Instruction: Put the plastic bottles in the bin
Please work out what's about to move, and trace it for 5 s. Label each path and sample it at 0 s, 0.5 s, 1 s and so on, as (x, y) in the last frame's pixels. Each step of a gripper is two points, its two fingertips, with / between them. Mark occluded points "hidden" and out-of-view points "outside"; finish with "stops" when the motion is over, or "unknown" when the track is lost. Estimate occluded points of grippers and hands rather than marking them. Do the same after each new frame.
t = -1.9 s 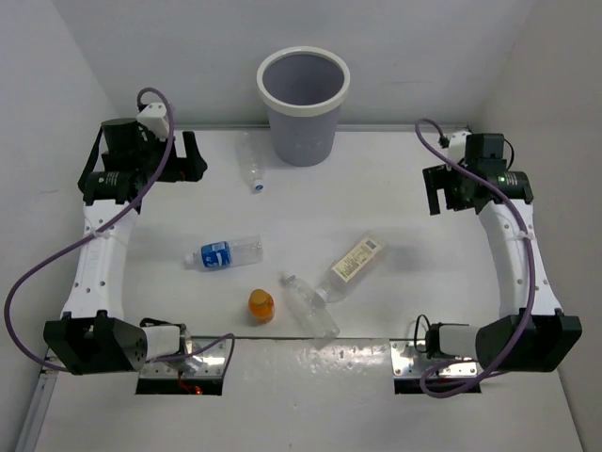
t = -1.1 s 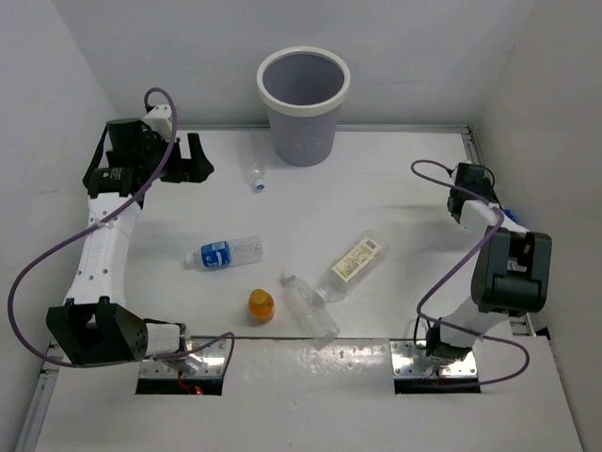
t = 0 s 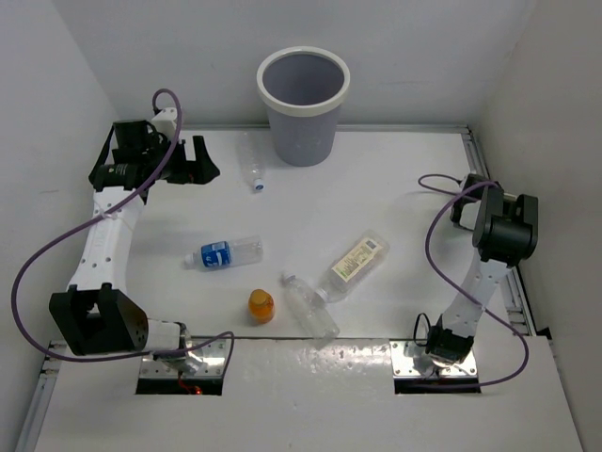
clear bottle with blue label: hidden hidden hidden (437, 121) (365, 67) (339, 42) (316, 71) (301, 104) (299, 108) stops
small clear bottle with blue cap: (251, 161) (251, 161) (251, 161) (251, 161) (251, 161) (251, 161) (251, 161) (251, 161) (251, 161) (250, 163) (207, 134)
robot's left gripper: (188, 168)/(217, 170) (189, 169)/(218, 171) (186, 166)/(214, 170) (194, 146)/(213, 154) (194, 143)/(213, 152) (192, 153)/(213, 159) (191, 159)/(212, 158) (220, 130)/(247, 124) (231, 153)/(258, 148) (231, 163)/(256, 158) (206, 146)/(220, 141)
robot's right gripper: (498, 224)/(518, 213) (505, 221)/(523, 211) (492, 219)/(508, 210) (438, 146)/(460, 140) (358, 78)/(378, 73) (320, 50)/(338, 48) (316, 66)/(338, 65) (324, 67)/(353, 66) (422, 116)/(456, 120) (432, 189)/(465, 194) (421, 190)/(451, 194)

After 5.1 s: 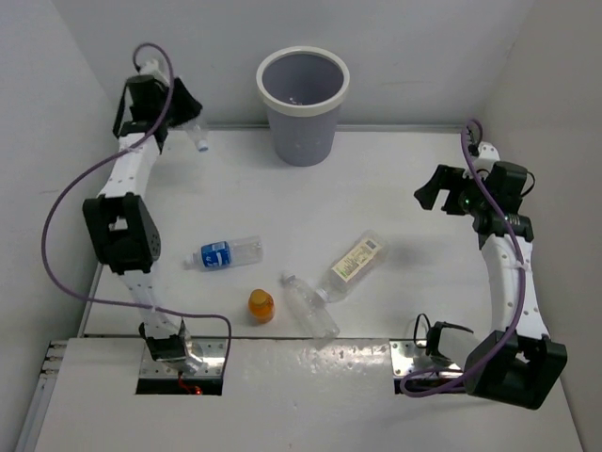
small clear bottle with blue cap: (190, 122) (274, 51) (302, 54) (305, 87) hidden hidden hidden hidden hidden hidden hidden
large clear bottle with cream label: (353, 266) (353, 266) (353, 266) (353, 266) (353, 266) (353, 266) (351, 265) (332, 231) (340, 36) (336, 39) (321, 70)
robot's left gripper: (187, 109)/(201, 104) (268, 12)/(285, 22) (296, 55)/(313, 64) (286, 44)/(317, 58) (228, 35)/(259, 59) (190, 137)/(213, 140) (179, 141)/(202, 146) (176, 147)/(198, 150) (179, 155)/(200, 156) (183, 171)/(206, 171) (198, 192)/(224, 204)
robot's right gripper: (417, 192)/(446, 195) (403, 218)/(428, 218) (390, 247)/(409, 251) (390, 229)/(412, 215) (368, 250)/(353, 216) (353, 275)/(328, 251) (355, 287)/(331, 266) (326, 255)/(310, 233) (321, 18)/outside (325, 12)/(352, 8) (312, 50)/(341, 44)

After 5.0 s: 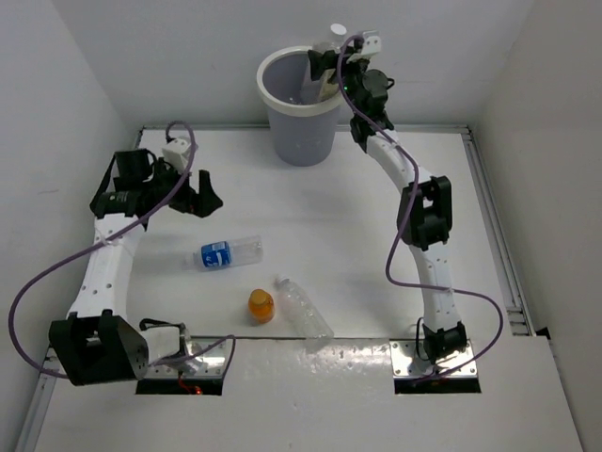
large clear bottle with cream label: (322, 70) (302, 72) stops
clear bottle with blue label: (226, 253) (226, 253) (226, 254) (252, 179) (261, 24) (268, 63) (273, 72) hidden hidden hidden hidden
clear unlabelled bottle: (304, 308) (304, 308) (305, 307) (306, 306) (303, 308) (305, 307) (305, 307) (305, 307) (305, 307) (304, 303) (310, 259)
robot's left gripper: (195, 191)/(221, 202) (241, 215)/(258, 240) (241, 239)/(251, 262) (264, 155)/(276, 172) outside/(272, 6) (264, 42)/(283, 47) (260, 50)/(290, 58) (196, 20)/(237, 30) (132, 151)/(176, 153) (140, 162)/(181, 162) (146, 158)/(186, 159)
robot's right gripper: (312, 50)/(342, 45) (339, 39)/(373, 26) (381, 164)/(412, 151) (377, 229)/(404, 218) (375, 239)/(401, 229) (373, 247)/(397, 235) (365, 259)/(387, 245) (320, 261)/(340, 243) (290, 299)/(308, 277) (290, 305)/(305, 287) (288, 275)/(299, 263)

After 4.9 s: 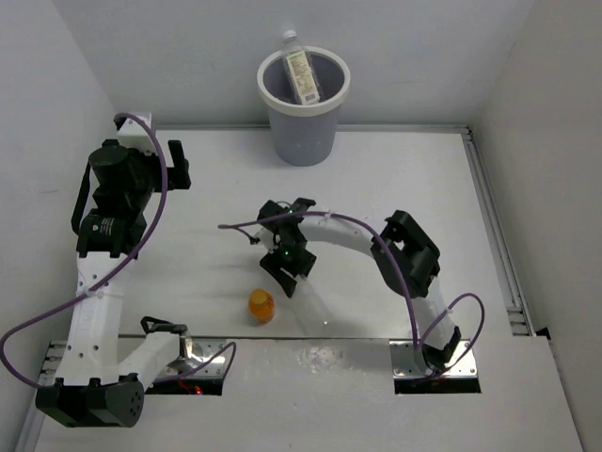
large clear bottle with cream label: (301, 72) (301, 72) (300, 72) (296, 72) (290, 71) stops
clear unlabelled bottle: (302, 294) (347, 100) (344, 43) (334, 58) (322, 67) (319, 73) (320, 82) stops
robot's left gripper: (144, 159)/(184, 160) (162, 142)/(199, 146) (171, 139)/(207, 143) (170, 140)/(206, 144) (179, 149)/(213, 157) (182, 158)/(216, 167) (198, 165)/(227, 180) (241, 235)/(242, 270) (257, 275)/(247, 308) (267, 280)/(257, 307) (265, 288)/(259, 303)
robot's right gripper: (292, 290)/(303, 278) (344, 73)/(365, 68) (348, 21)/(370, 18) (335, 45)/(356, 38) (314, 53)/(333, 42) (314, 57)/(331, 46) (298, 65)/(329, 48) (361, 27)/(400, 10) (377, 156)/(408, 150) (379, 162)/(409, 157) (379, 163)/(407, 158)

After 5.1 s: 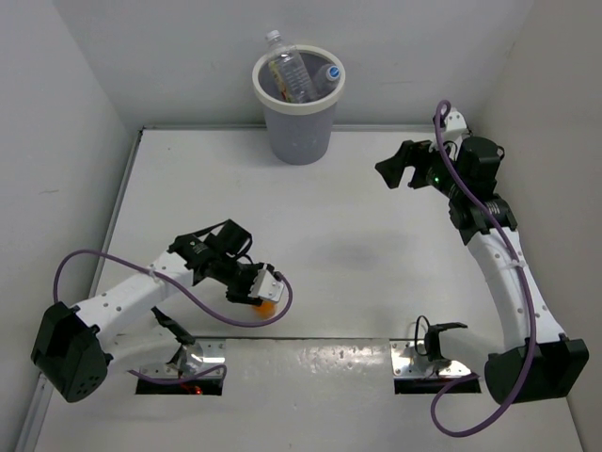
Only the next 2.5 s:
small orange bottle: (262, 304) (268, 121) (268, 71) (271, 76) (282, 81) (289, 84)
robot's left gripper: (265, 287)/(260, 303) (271, 113)/(281, 127) (249, 63)/(263, 70) (256, 69)/(270, 76) (264, 73)/(292, 90) (255, 33)/(289, 49)
robot's right gripper: (379, 163)/(407, 158) (378, 173)/(405, 169) (385, 173)/(412, 170) (386, 177)/(413, 175) (389, 180)/(415, 178) (388, 182)/(414, 180)

